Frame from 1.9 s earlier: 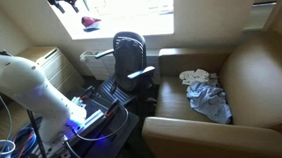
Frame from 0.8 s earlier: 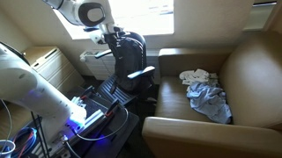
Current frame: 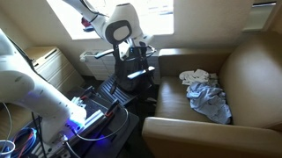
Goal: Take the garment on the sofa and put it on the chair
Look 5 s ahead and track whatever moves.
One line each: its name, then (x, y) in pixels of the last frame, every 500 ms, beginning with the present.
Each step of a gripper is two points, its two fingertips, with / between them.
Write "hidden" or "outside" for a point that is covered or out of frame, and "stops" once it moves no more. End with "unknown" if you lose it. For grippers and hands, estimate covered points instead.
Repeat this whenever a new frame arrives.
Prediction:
black robot gripper: (133, 75)/(145, 73) (147, 87)/(159, 86) (161, 87)/(172, 86) (176, 88)/(186, 86) (187, 94)/(197, 90) (185, 98)/(195, 95) (190, 104)/(200, 100) (192, 101)/(202, 96) (192, 100)/(201, 96) (192, 100)/(198, 98) (193, 98)/(196, 97)

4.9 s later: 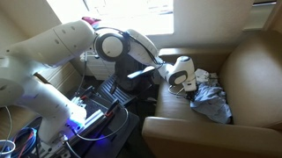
blue striped shirt: (210, 102) (215, 95) (220, 87) (223, 74) (244, 54) (245, 28) (184, 20) (188, 24) (149, 18) (113, 14) (112, 28)
black robot gripper: (192, 101)/(195, 99) (204, 84)/(207, 83) (217, 68)/(220, 67) (224, 48)/(227, 48) outside outside outside outside outside outside outside

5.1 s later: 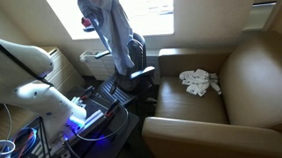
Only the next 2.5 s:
blue striped shirt: (112, 30) (128, 26) (122, 31) (119, 38) (116, 46) (115, 51)

